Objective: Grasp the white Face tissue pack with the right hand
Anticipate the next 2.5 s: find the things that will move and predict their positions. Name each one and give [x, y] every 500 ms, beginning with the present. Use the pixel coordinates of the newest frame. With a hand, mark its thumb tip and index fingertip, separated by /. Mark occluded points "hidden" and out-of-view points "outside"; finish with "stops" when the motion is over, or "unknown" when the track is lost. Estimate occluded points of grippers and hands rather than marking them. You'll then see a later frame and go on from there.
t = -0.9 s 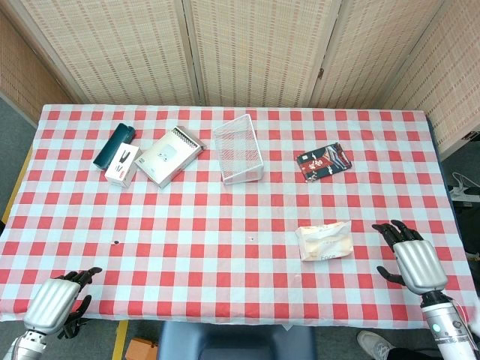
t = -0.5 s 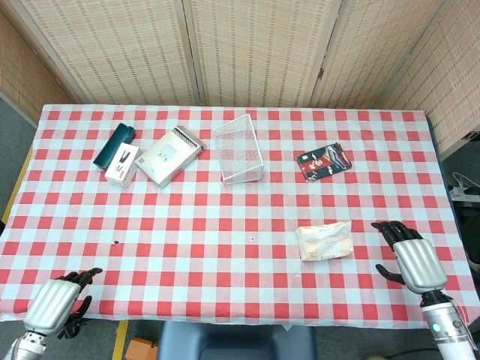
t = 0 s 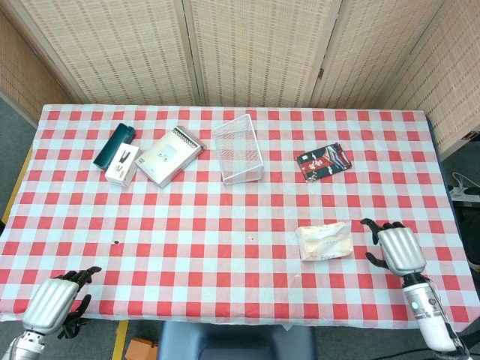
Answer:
white Face tissue pack: [325, 242] [325, 242] [325, 242] [325, 242] [316, 220] [311, 212]
white tissue sheet: [327, 233] [327, 233] [325, 235] [325, 230] [328, 207] [360, 166]
right robot hand: [367, 254]/[361, 221] [341, 244]/[336, 213] [329, 241]/[327, 228] [332, 231]/[331, 222] [336, 200]/[336, 191] [371, 154]/[372, 145]

